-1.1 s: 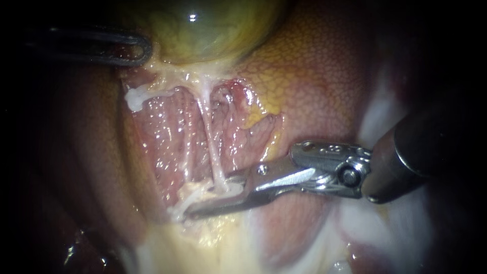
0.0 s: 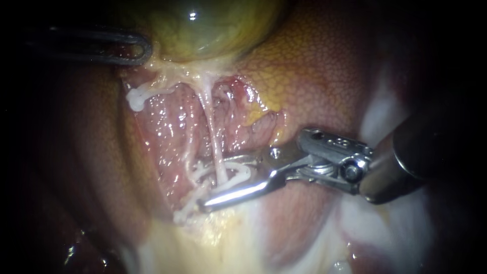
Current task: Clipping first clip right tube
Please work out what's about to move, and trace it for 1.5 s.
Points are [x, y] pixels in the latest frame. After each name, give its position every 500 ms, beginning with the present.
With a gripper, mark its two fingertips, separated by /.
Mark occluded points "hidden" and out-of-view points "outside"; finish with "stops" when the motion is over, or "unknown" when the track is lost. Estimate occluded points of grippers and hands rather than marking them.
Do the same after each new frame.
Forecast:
white surgical clip: [224, 177] [223, 192] [221, 198] [219, 191]
closed white surgical clip: [192, 202] [192, 213] [198, 228] [197, 228]
right gripper: [200, 206]/[195, 165] [206, 225]/[190, 183] [200, 226]/[186, 194] [189, 212]/[183, 194]

